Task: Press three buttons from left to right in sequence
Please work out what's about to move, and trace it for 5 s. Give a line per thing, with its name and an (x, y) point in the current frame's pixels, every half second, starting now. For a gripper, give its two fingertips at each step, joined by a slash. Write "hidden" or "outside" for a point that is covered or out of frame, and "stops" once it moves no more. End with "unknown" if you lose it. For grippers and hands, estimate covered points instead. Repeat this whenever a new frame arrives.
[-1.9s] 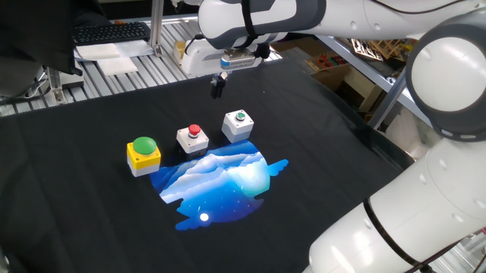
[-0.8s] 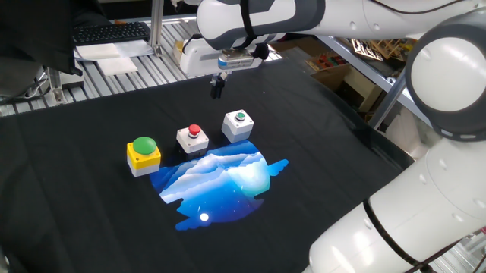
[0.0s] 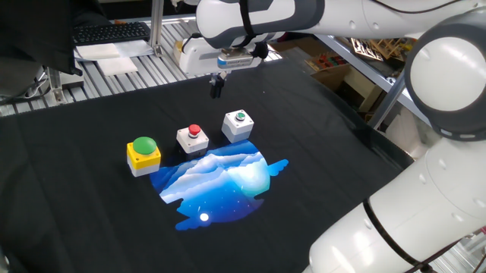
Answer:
gripper: (215, 97)/(215, 97) (215, 98)/(215, 98) (215, 98)/(215, 98) (214, 100)/(214, 100) (221, 98)/(221, 98) (232, 99)/(232, 99) (235, 102)/(235, 102) (233, 98)/(233, 98) (228, 101)/(228, 101) stops

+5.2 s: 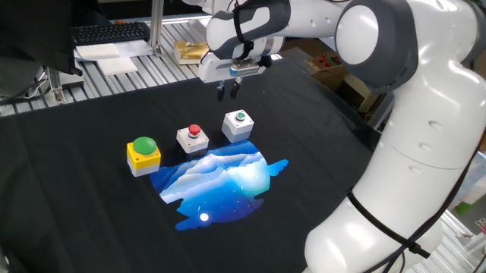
gripper: (226, 100)/(226, 100) (226, 100)/(226, 100) (237, 98)/(214, 103) (235, 98)/(214, 103) (237, 98)/(215, 104) (238, 108)/(215, 113) (240, 112)/(218, 117) (239, 107)/(217, 112) (238, 111)/(216, 117) (241, 115)/(219, 120) (240, 116)/(219, 121)

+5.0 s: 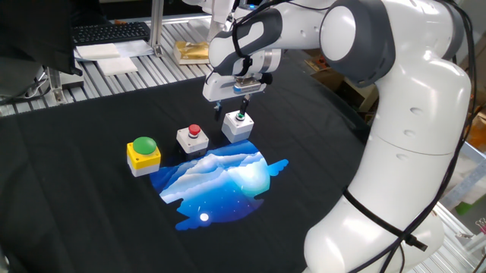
gripper: (240, 116)/(219, 121) (240, 117)/(218, 122) (240, 117)/(218, 122) (240, 117)/(218, 123) (239, 117)/(218, 123) (240, 117)/(218, 123) (243, 103)/(222, 109) (238, 102)/(216, 108) (229, 110)/(206, 115) (224, 117)/(200, 122) (222, 118)/(198, 124)

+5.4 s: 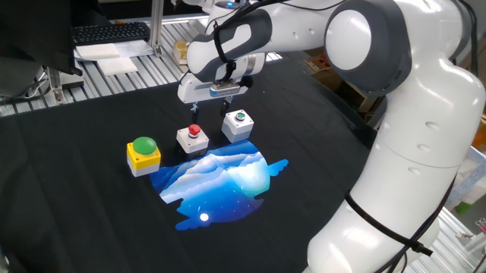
gripper: (221, 118)/(196, 123) (220, 120)/(196, 125) (220, 121)/(196, 127) (220, 122)/(196, 128) (219, 122)/(196, 129) (219, 122)/(195, 128) (219, 120)/(195, 126) (221, 111)/(197, 117) (208, 111)/(181, 116) (193, 120)/(164, 126) (190, 124)/(160, 130)

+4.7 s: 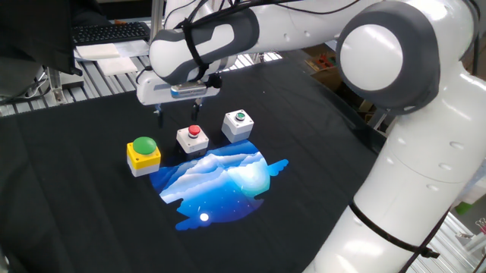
gripper: (192, 121)/(163, 127) (188, 125)/(159, 131) (172, 130)/(141, 136) (175, 125)/(146, 131) (175, 125)/(146, 132) (176, 125)/(148, 133) (174, 127)/(146, 136) (169, 135)/(141, 143) (176, 136)/(148, 144) stops

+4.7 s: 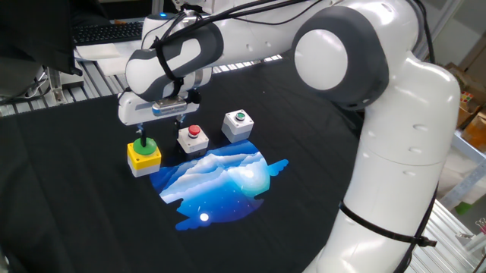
gripper: (175, 139)/(147, 146) (176, 138)/(147, 145) (176, 138)/(147, 145) (173, 137)/(145, 144) (172, 136)/(144, 143) (172, 136)/(144, 142) (174, 133)/(145, 139) (181, 120)/(152, 126) (187, 113)/(158, 120) (207, 101)/(180, 108) (223, 91)/(197, 98)

